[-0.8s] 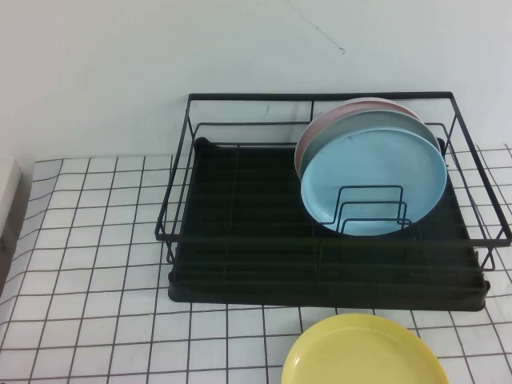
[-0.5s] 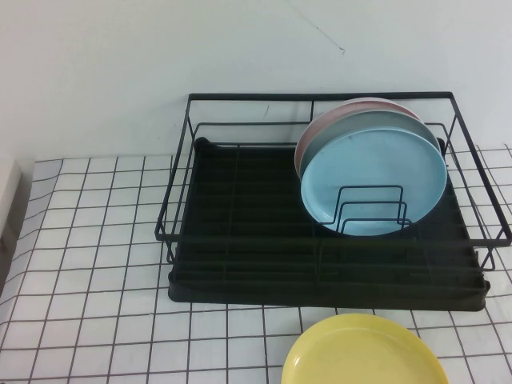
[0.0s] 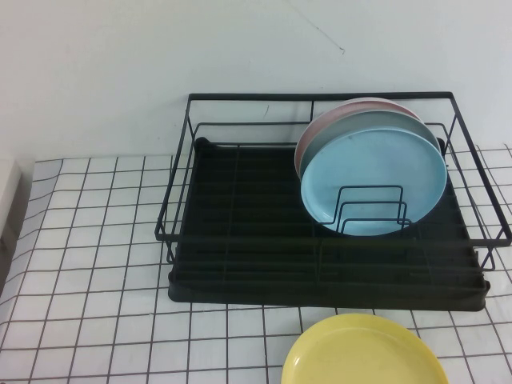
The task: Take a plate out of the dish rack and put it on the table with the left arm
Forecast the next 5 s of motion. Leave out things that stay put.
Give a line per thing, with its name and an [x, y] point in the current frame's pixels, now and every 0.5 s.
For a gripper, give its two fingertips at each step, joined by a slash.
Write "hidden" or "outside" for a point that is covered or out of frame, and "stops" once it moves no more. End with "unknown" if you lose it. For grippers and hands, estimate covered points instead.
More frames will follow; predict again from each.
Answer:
light blue plate: [374, 182] [374, 182] [374, 182] [374, 182] [374, 182] [374, 182] [374, 182] [374, 182] [374, 182] [391, 138] [376, 145]
robot's left gripper: outside outside outside [47, 316]/[47, 316] [172, 183]/[172, 183] [312, 147]/[314, 152] [325, 133]/[335, 157] [332, 139]/[342, 161] [336, 153]/[342, 164] [344, 110]/[347, 117] [336, 46]/[339, 49]

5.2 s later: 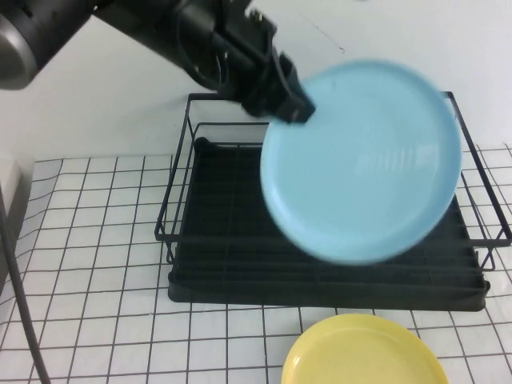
light blue plate: [361, 162] [382, 369] [378, 377] [375, 380] [369, 382] stops
robot's left gripper: [307, 111]/[311, 114] [340, 305]/[343, 309] [341, 322]/[345, 326] [336, 322]/[340, 325] [325, 309]/[353, 338] [334, 216]/[347, 231] [272, 169]/[273, 170] [203, 256]/[203, 256] [94, 289]/[94, 289] outside outside

